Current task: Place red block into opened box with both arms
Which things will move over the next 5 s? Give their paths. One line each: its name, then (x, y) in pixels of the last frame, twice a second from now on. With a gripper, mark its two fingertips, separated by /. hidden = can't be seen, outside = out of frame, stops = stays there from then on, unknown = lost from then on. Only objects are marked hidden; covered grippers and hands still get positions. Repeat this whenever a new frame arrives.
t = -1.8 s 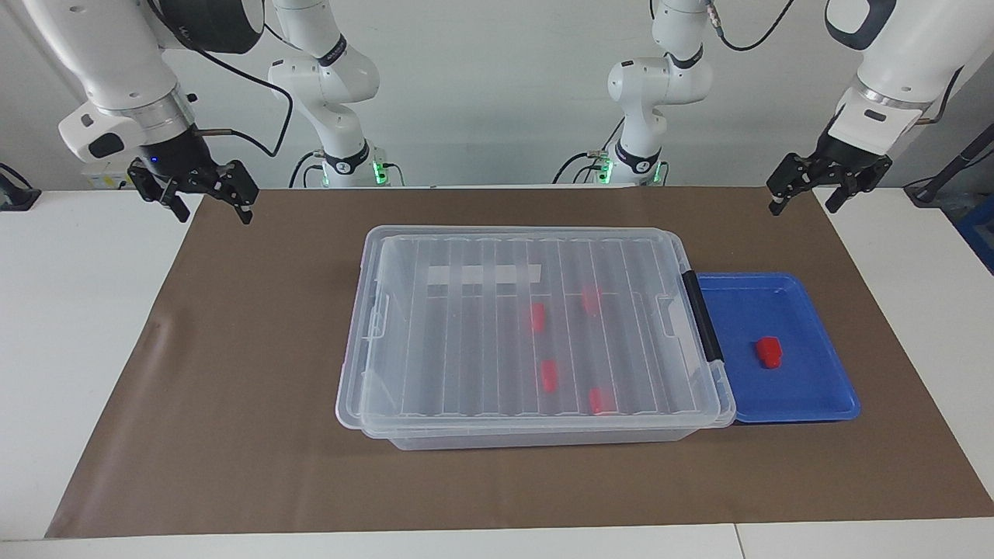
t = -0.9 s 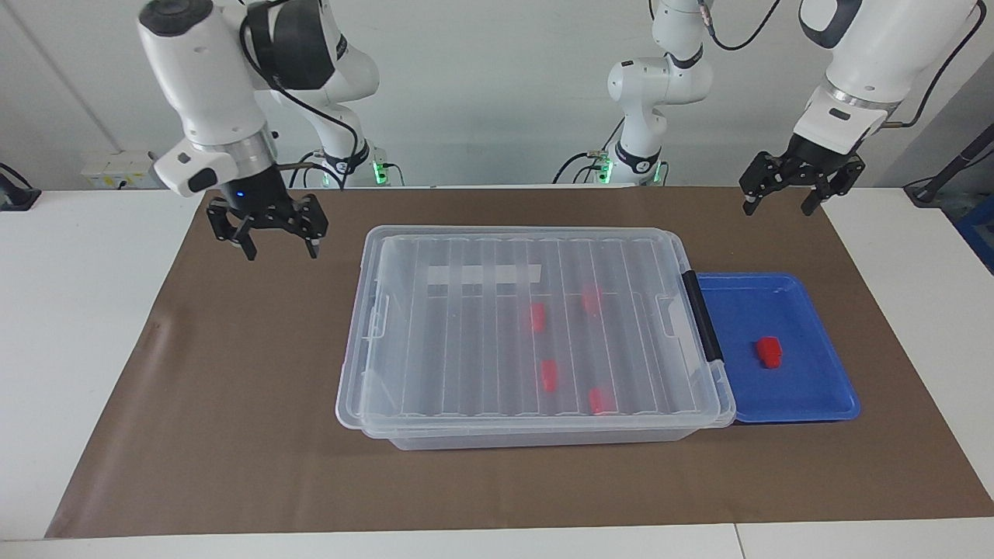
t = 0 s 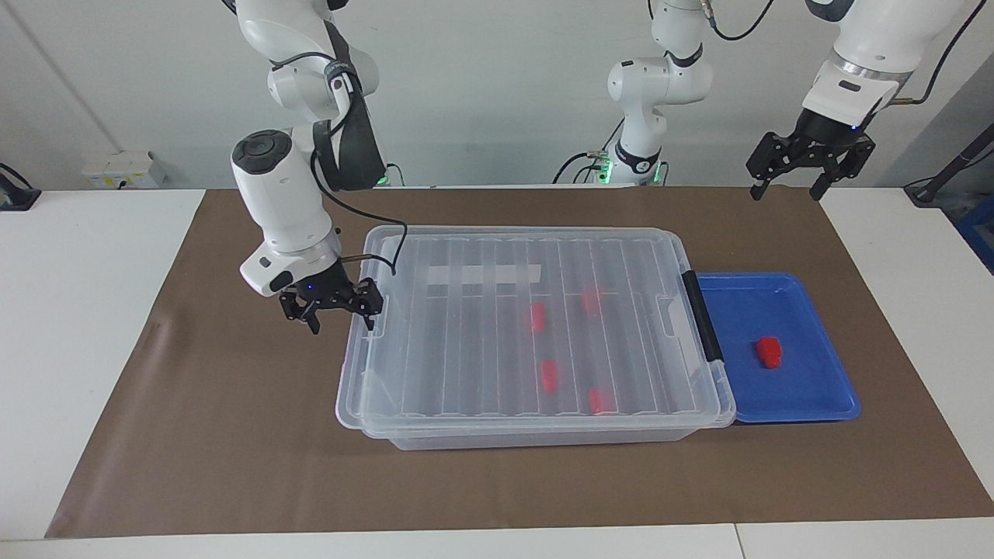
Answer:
clear plastic lid: (527, 325) (517, 325) (472, 325) (448, 325) (428, 325) (415, 325) (407, 325) (401, 325) stops
robot's left gripper: (759, 197)/(814, 196) (764, 180)/(820, 179) (752, 189)/(806, 189) (766, 252)/(814, 249) (758, 300)/(802, 297) (749, 324)/(791, 321) (743, 338)/(784, 336) (744, 340)/(784, 338) (750, 350)/(791, 348) (752, 357)/(786, 355) (761, 359)/(777, 358)
robot's right gripper: (319, 330)/(369, 327) (289, 336)/(340, 336) (257, 338)/(308, 339) (232, 333)/(284, 336) (218, 325)/(271, 329) (202, 318)/(256, 324) (190, 312)/(243, 318) (187, 312)/(241, 318) (177, 309)/(232, 315) (178, 285)/(233, 291) (173, 212)/(227, 220)

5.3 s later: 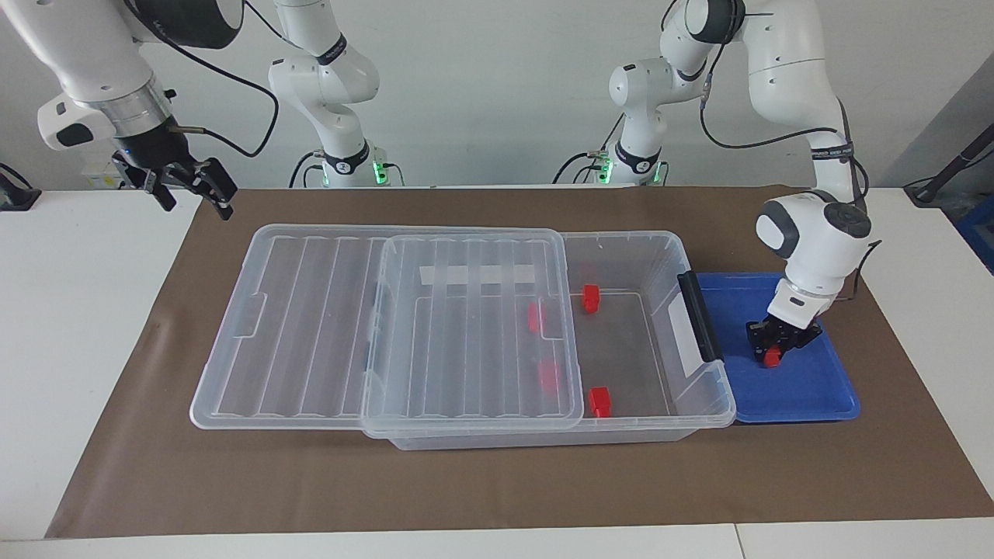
red block: (770, 354) (790, 337) (755, 284) (703, 274) (660, 301) (641, 321) (623, 337) (619, 349) stops
robot's left gripper: (769, 353)/(785, 353) (780, 334)/(796, 333) (744, 283)/(759, 280) (677, 278)/(693, 274) (646, 309)/(663, 305) (630, 326)/(646, 322) (614, 346)/(629, 342) (609, 359)/(623, 354) (608, 361)/(625, 355) (600, 362)/(638, 350) (609, 358)/(649, 344)
robot's right gripper: (178, 202)/(230, 211) (190, 203)/(243, 211) (207, 205)/(262, 211) (207, 205)/(262, 211) (207, 205)/(261, 211) (206, 205)/(261, 211) (205, 205)/(260, 211) (204, 205)/(259, 211) (204, 205)/(258, 211) (204, 205)/(258, 211) (229, 214)/(244, 216)

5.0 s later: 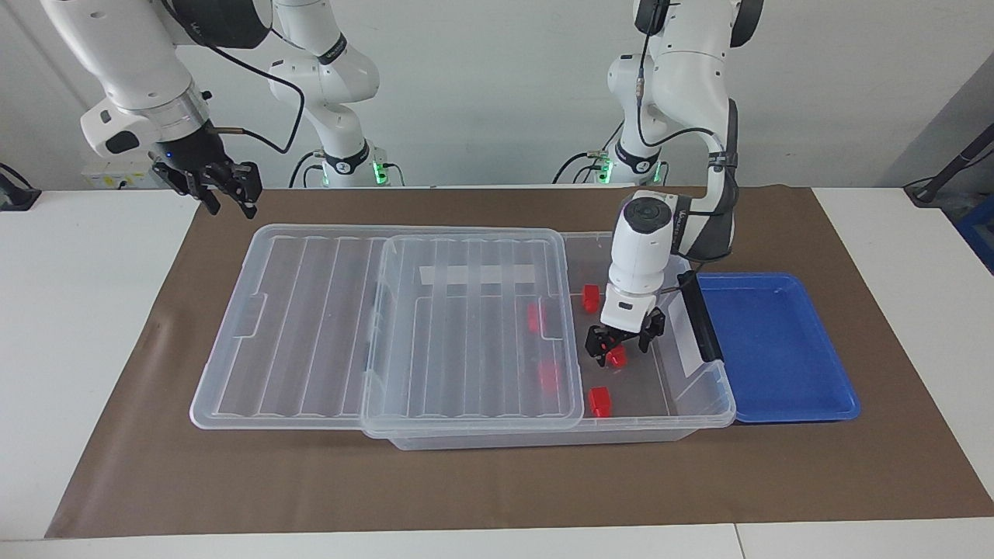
clear plastic lid: (393, 325) (393, 325) (393, 325) (393, 325) (402, 325) (437, 325) (472, 325) (501, 325) (510, 325) (514, 325) (527, 325)
robot's left gripper: (609, 359)/(648, 345) (628, 323)/(669, 306) (655, 274)/(702, 259) (730, 235)/(782, 226) (739, 215)/(789, 213) (736, 211)/(787, 210) (736, 215)/(786, 214) (745, 208)/(796, 206) (745, 209)/(796, 207) (746, 209)/(797, 208) (753, 211)/(804, 210)
robot's right gripper: (228, 214)/(244, 216) (213, 223)/(214, 223) (189, 266)/(190, 265) (200, 329)/(201, 329) (229, 336)/(230, 336) (262, 336)/(262, 336) (298, 334)/(298, 334) (328, 332)/(328, 332) (339, 331)/(339, 330) (340, 329)/(341, 329) (351, 326)/(351, 326)

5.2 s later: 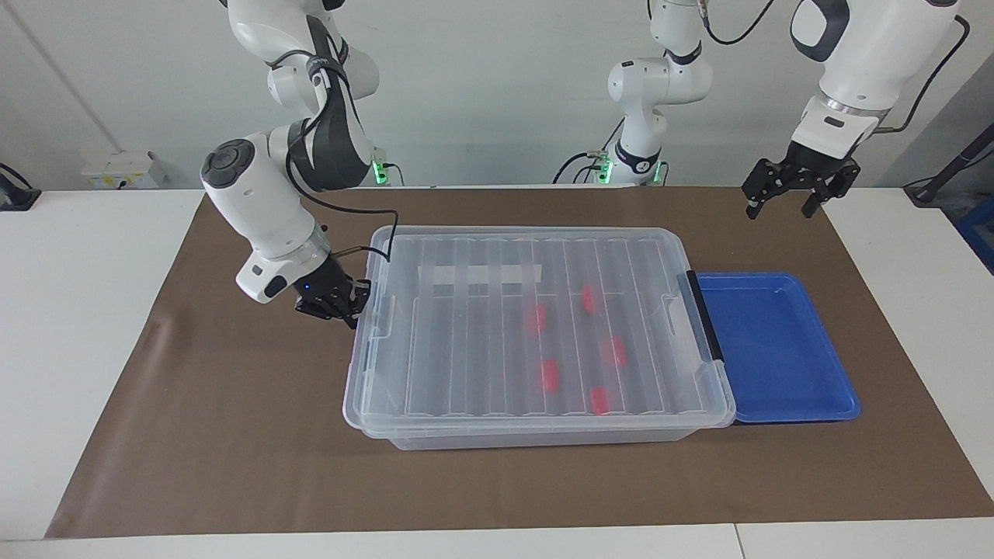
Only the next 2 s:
robot's right gripper: (355, 325)/(356, 325) (331, 328)/(343, 327) (246, 292)/(299, 287) (207, 206)/(264, 210) (207, 208)/(263, 211)

